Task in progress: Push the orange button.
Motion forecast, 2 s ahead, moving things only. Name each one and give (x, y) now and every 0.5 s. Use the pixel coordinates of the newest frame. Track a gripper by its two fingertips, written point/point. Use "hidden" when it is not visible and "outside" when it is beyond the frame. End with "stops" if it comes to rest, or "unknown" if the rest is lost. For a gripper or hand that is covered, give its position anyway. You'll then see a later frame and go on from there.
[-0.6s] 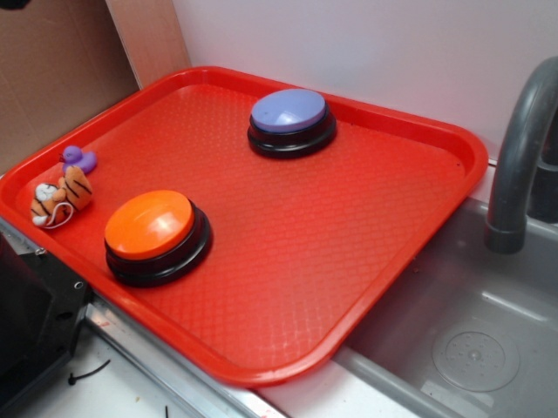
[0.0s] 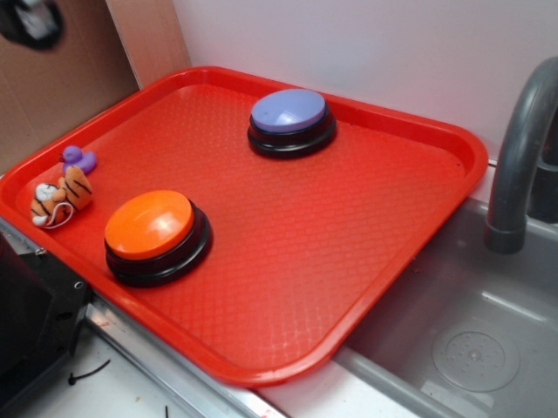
robot's right gripper: (23, 41)/(67, 56) (130, 184)/(163, 214) (137, 206)/(166, 237) (139, 189)/(168, 223) (127, 139)/(161, 173)

